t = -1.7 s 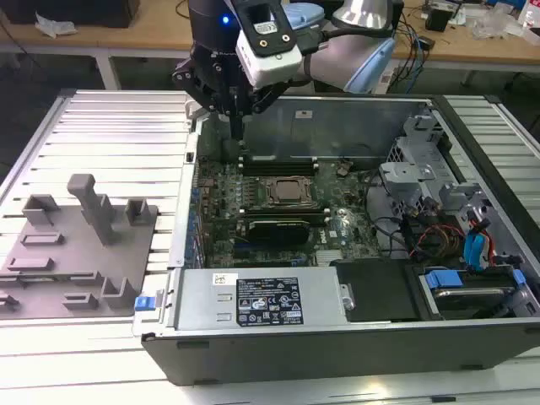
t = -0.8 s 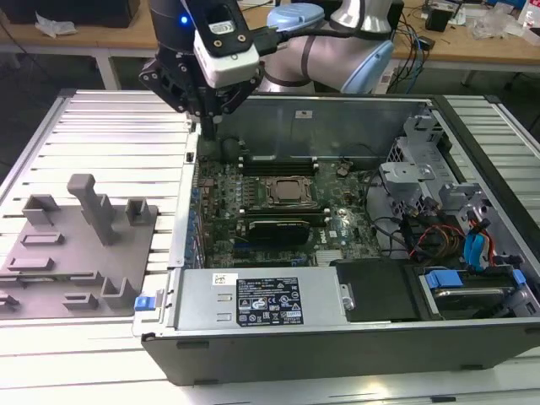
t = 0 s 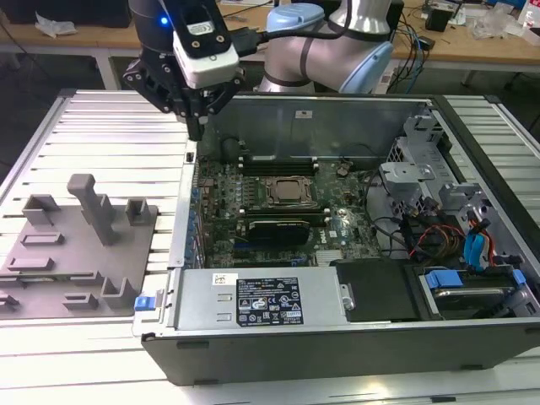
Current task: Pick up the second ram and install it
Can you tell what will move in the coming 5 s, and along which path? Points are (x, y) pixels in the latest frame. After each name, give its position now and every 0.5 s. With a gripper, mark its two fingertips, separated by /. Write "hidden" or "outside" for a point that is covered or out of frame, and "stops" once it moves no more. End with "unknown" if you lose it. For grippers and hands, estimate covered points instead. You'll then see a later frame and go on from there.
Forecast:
black two-finger gripper: (193, 140)/(198, 140) (180, 140)/(185, 140) (167, 140)/(172, 140) (152, 142)/(158, 141) (142, 142)/(147, 141) (130, 142)/(135, 142) (111, 143)/(116, 142) (92, 144)/(97, 143) (73, 144)/(78, 143) (55, 146)/(61, 145) (41, 152)/(47, 150)

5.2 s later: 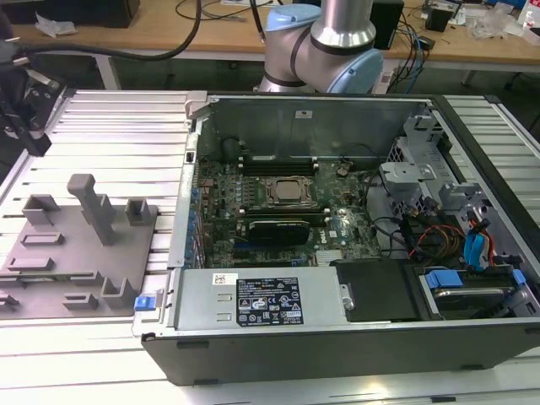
black two-finger gripper: (35, 154)/(41, 153) (23, 171)/(29, 168) (14, 182)/(20, 179) stops

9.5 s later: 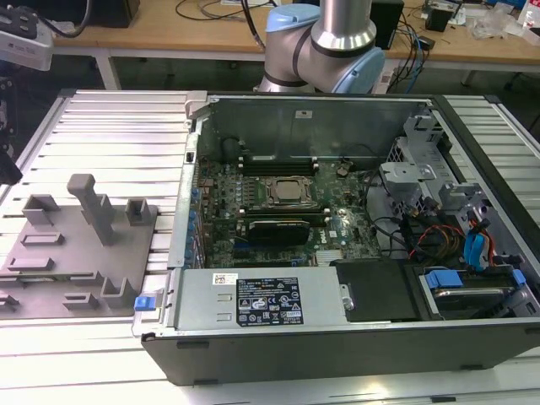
black two-finger gripper: (14, 182)/(18, 177) (13, 189)/(18, 180) (11, 196)/(19, 184) (9, 202)/(20, 187) (10, 207)/(22, 190) (13, 210)/(24, 193) (16, 214)/(26, 197) (18, 220)/(28, 204) (20, 228)/(29, 212) (21, 237)/(30, 221) (26, 244)/(35, 228)

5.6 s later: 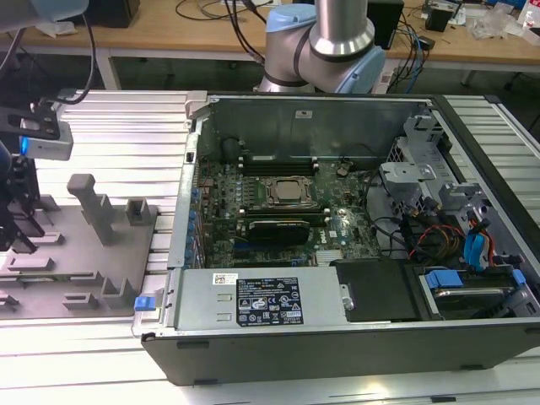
black two-finger gripper: (31, 251)/(40, 235) (34, 257)/(43, 241) (37, 262)/(45, 246) (40, 266)/(48, 250) (42, 271)/(50, 256) (42, 275)/(50, 260) (42, 280)/(50, 265) (44, 284)/(52, 269) (47, 286)/(54, 271) (50, 287)/(57, 272) (53, 282)/(55, 276)

